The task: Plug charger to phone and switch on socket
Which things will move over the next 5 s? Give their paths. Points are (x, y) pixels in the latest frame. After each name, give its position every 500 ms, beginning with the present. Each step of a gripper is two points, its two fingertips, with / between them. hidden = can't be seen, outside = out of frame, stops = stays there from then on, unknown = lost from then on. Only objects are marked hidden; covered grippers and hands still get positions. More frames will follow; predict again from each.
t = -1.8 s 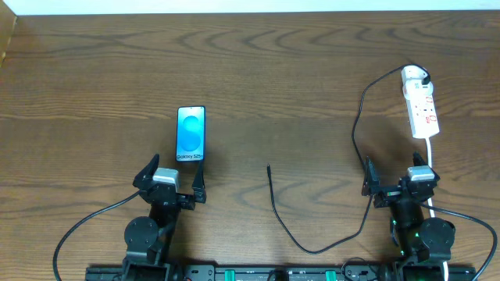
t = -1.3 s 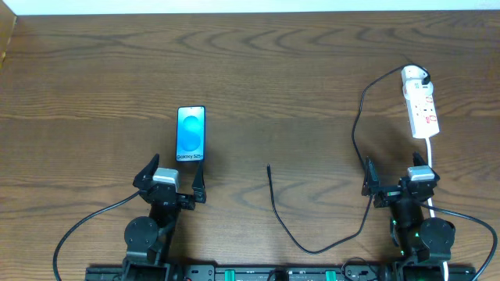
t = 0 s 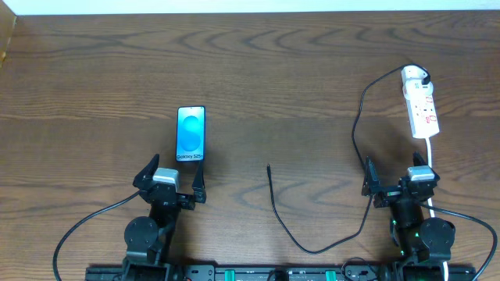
robot's left gripper: (160, 155)/(201, 163) (160, 155)/(201, 163) (160, 155)/(201, 163) (161, 156)/(201, 163) (148, 147)/(194, 156) (153, 114)/(197, 121) (160, 96)/(203, 98) (172, 116)/(209, 117) (178, 115)/(208, 115) (177, 118)/(212, 119) (173, 124)/(208, 123)

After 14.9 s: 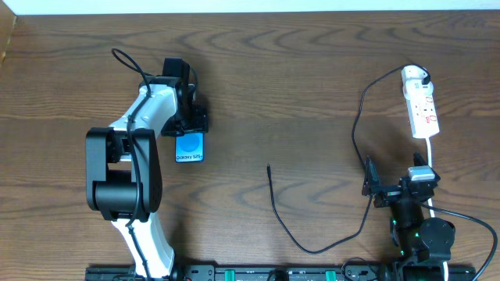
robot's left gripper: (178, 131)/(202, 129) (175, 124)/(200, 123) (175, 120)/(200, 119) (177, 122)/(201, 121) (177, 125)/(202, 124) (178, 127)/(202, 125) (175, 127)/(206, 125) (174, 129)/(206, 127) (174, 130)/(206, 129) (175, 130)/(204, 129) (178, 129)/(201, 128)

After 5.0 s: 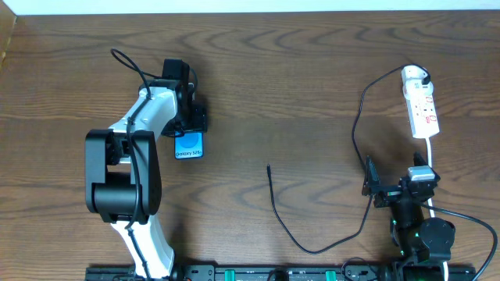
blue-screen phone: (187, 131) (187, 133) (189, 132) (202, 125) (234, 111) (249, 106) (253, 104) stops
robot's left gripper: (178, 129)/(201, 128) (178, 130)/(201, 128) (177, 131)/(201, 130) (191, 127)/(214, 124) (234, 110)/(247, 93) (249, 113)/(253, 86) stops

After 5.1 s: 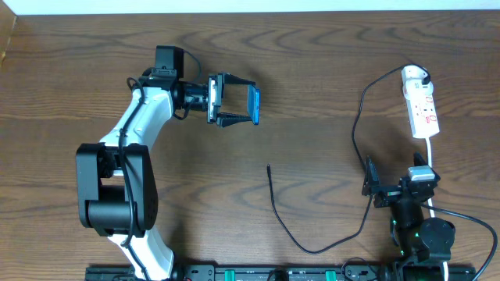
blue-screen phone: (253, 103) (253, 103) (253, 103) (252, 104) (251, 98) (249, 91) (246, 82) (245, 73) stops
robot's left gripper: (252, 114)/(254, 85) (252, 114)/(254, 85) (252, 114)/(254, 85) (252, 114)/(254, 85) (249, 113)/(253, 85) (245, 99)/(249, 73) (243, 82)/(247, 58) (243, 80)/(247, 56) (248, 82)/(252, 58) (244, 80)/(249, 56) (256, 84)/(261, 60)
robot's right gripper: (369, 158)/(412, 154) (369, 158)/(412, 154) (369, 158)/(412, 154) (369, 158)/(412, 154) (369, 158)/(412, 154) (369, 158)/(412, 154) (370, 157)/(414, 153) (376, 146)/(422, 141) (345, 104)/(382, 84) (321, 95)/(340, 65) (292, 89)/(314, 77)

